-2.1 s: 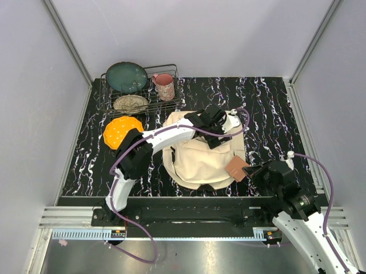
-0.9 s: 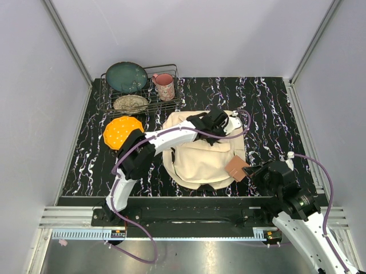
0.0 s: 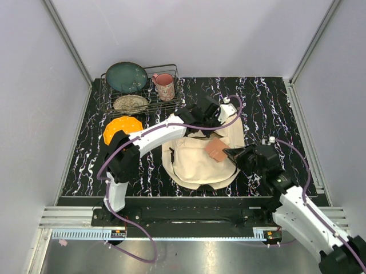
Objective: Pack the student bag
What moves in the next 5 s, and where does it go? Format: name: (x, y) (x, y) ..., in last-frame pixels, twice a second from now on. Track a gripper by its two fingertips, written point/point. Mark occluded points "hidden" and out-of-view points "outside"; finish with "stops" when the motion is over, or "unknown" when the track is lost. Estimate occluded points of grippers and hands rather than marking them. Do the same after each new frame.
brown leather wallet: (217, 150) (212, 144) (207, 140) (202, 139) hidden hidden hidden hidden hidden hidden hidden
robot's left gripper: (213, 130)/(213, 130) (211, 126)/(211, 126) (211, 127)/(211, 127) (207, 127)/(207, 127) (199, 125)/(208, 131) (183, 126)/(197, 132) (168, 145)/(182, 151) (160, 153)/(177, 154) (159, 166)/(175, 161) (169, 159)/(175, 157) (160, 159)/(174, 152)
robot's right gripper: (225, 152)/(225, 152) (219, 147)/(219, 147) (214, 136)/(214, 136) (203, 128)/(203, 128) (202, 129)/(206, 137) (210, 139)/(211, 141) (200, 136)/(200, 136) (208, 143)/(212, 146) (204, 140)/(209, 142) (190, 142)/(197, 142) (182, 143)/(190, 141)

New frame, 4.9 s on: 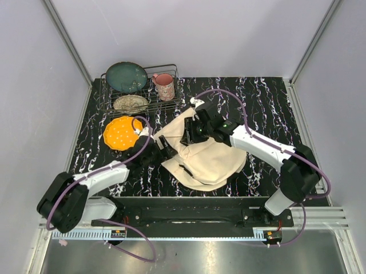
cream canvas backpack: (200, 148) (199, 148) (199, 148) (199, 148) (199, 147) (192, 151) stops
robot's left gripper: (163, 158)/(177, 152) (156, 169)/(169, 160) (166, 163)/(175, 156) (170, 161)/(171, 160) (167, 158)/(167, 158) (158, 157)/(158, 157) (153, 157)/(154, 157) (146, 155)/(157, 151) (175, 132)/(188, 141) (184, 141)/(195, 151) (187, 147)/(187, 147)
robot's right gripper: (183, 141)/(190, 139) (180, 144)/(188, 142) (181, 144)/(189, 142) (183, 144)/(188, 142) (186, 142)/(186, 142) (196, 138)/(196, 138) (209, 133)/(209, 133) (214, 133)/(214, 133) (211, 135)/(211, 135) stops

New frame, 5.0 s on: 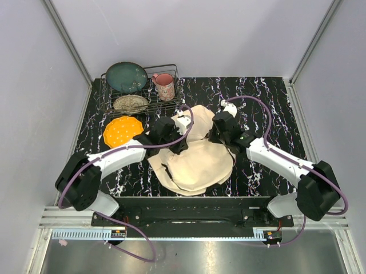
cream canvas backpack: (190, 151) (186, 159) (184, 165) (185, 164) (194, 169) (198, 173) (197, 173) (197, 170) (198, 161) (198, 152) (195, 151)
robot's left gripper: (187, 147)/(187, 147) (181, 152)/(181, 152) (177, 157)/(177, 157) (184, 153)/(184, 154) (195, 160)/(195, 160) (192, 171)/(192, 171) (190, 172)/(191, 172) (189, 171)/(189, 171) (188, 161)/(188, 161) (194, 137)/(194, 137) (191, 138)/(191, 138)
robot's right gripper: (211, 134)/(211, 134) (210, 135)/(210, 135) (211, 140)/(211, 140) (241, 139)/(241, 139) (218, 139)/(230, 144) (208, 145)/(219, 150) (208, 153)/(215, 153) (216, 151)/(216, 151) (219, 146)/(219, 146) (228, 133)/(228, 133) (232, 130)/(232, 130)

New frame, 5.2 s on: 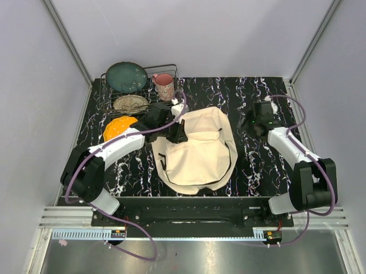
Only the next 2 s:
cream canvas backpack: (194, 150) (194, 150) (198, 148) (202, 145) (203, 144)
robot's left gripper: (186, 139)/(187, 139) (167, 136)/(182, 143) (155, 165)/(171, 165) (169, 147)/(185, 147) (147, 144)/(164, 144)
robot's right gripper: (239, 126)/(249, 133) (236, 134)/(248, 144) (226, 156)/(236, 167) (226, 155)/(235, 164) (253, 135)/(269, 146)

